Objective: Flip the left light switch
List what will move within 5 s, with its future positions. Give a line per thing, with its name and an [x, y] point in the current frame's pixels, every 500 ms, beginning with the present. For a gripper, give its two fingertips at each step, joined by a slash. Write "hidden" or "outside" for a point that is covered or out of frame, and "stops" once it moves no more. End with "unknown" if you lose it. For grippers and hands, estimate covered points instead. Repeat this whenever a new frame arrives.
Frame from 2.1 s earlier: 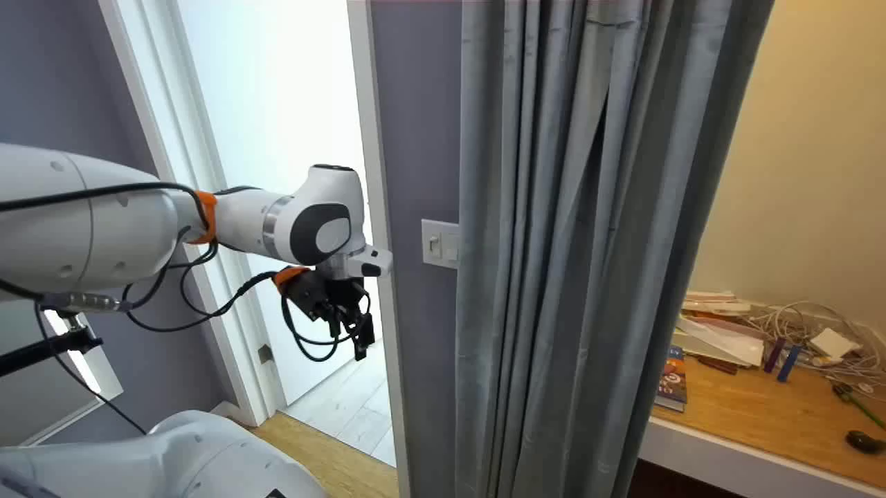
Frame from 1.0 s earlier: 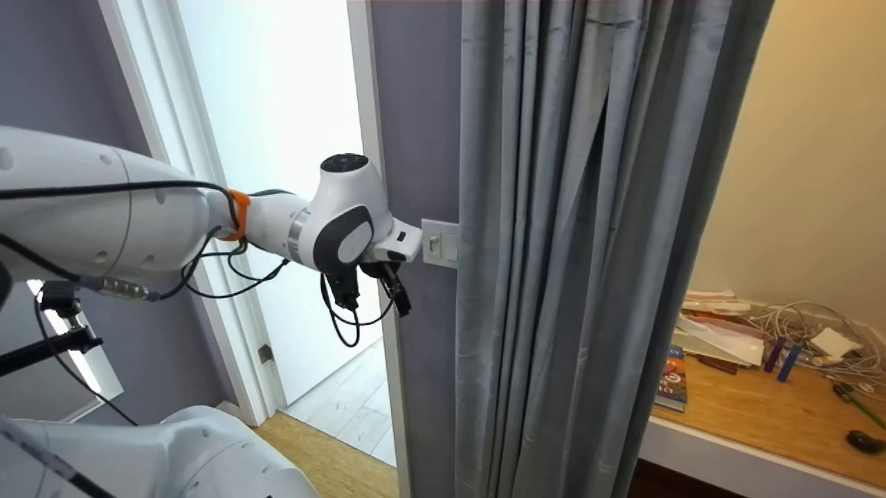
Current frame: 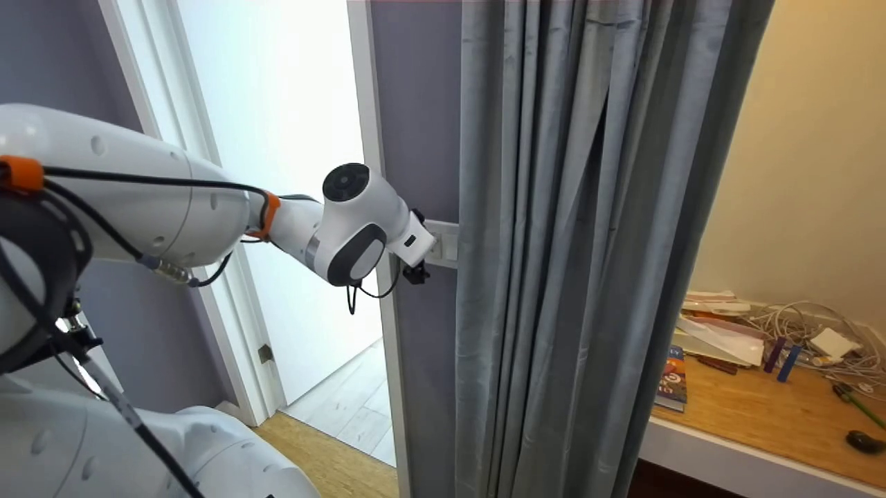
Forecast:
black robot gripper: [426, 275]/[422, 273] [426, 271]/[424, 268] [426, 270]/[424, 267] [429, 265]/[426, 262] [431, 260]/[428, 258] [434, 256]/[431, 253] stops

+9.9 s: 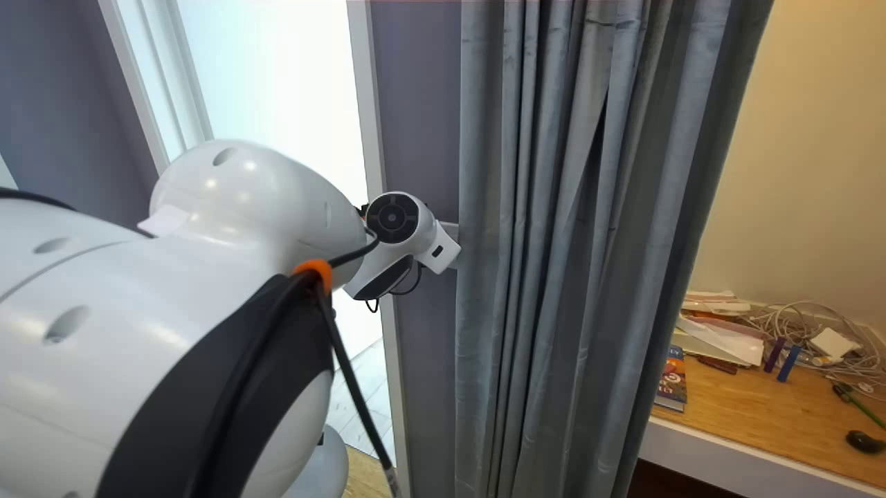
black robot gripper: [435, 245]/[432, 242] [436, 244]/[433, 241] [436, 243]/[433, 241] [436, 243]/[433, 241] [436, 243]/[433, 241] [436, 243]/[433, 241] [436, 245]/[433, 243] [436, 248]/[433, 245] [436, 252]/[434, 249] [437, 258]/[434, 256] [438, 267]/[435, 264]

